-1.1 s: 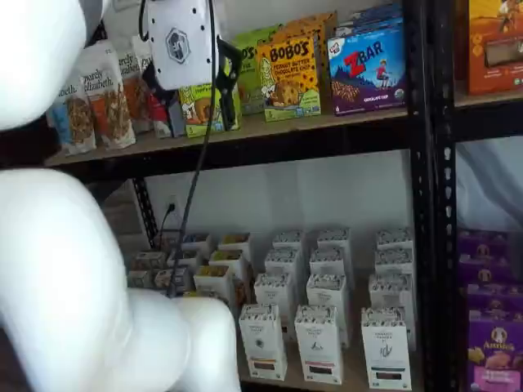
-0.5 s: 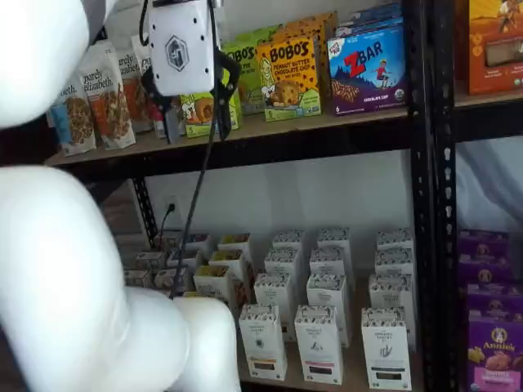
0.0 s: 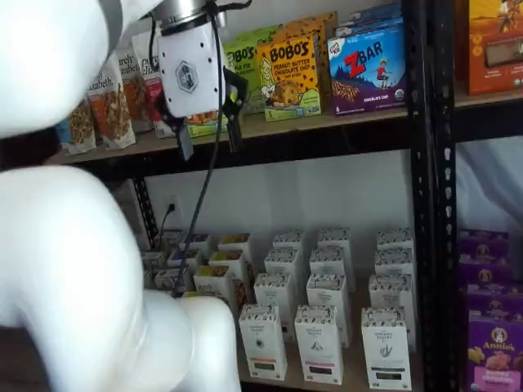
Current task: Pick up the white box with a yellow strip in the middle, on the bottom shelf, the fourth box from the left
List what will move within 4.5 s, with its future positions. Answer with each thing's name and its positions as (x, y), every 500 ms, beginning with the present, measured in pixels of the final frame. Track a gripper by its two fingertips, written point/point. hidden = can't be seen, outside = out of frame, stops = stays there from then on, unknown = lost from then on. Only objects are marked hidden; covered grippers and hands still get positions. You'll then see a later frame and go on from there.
gripper: (189, 148)/(234, 140) (199, 163)/(242, 156) (203, 195)/(243, 188) (210, 224)/(247, 218) (220, 251)/(256, 247) (229, 262)/(262, 257) (231, 272)/(263, 269) (231, 284)/(263, 283) (230, 287)/(260, 287) (230, 285)/(259, 286)

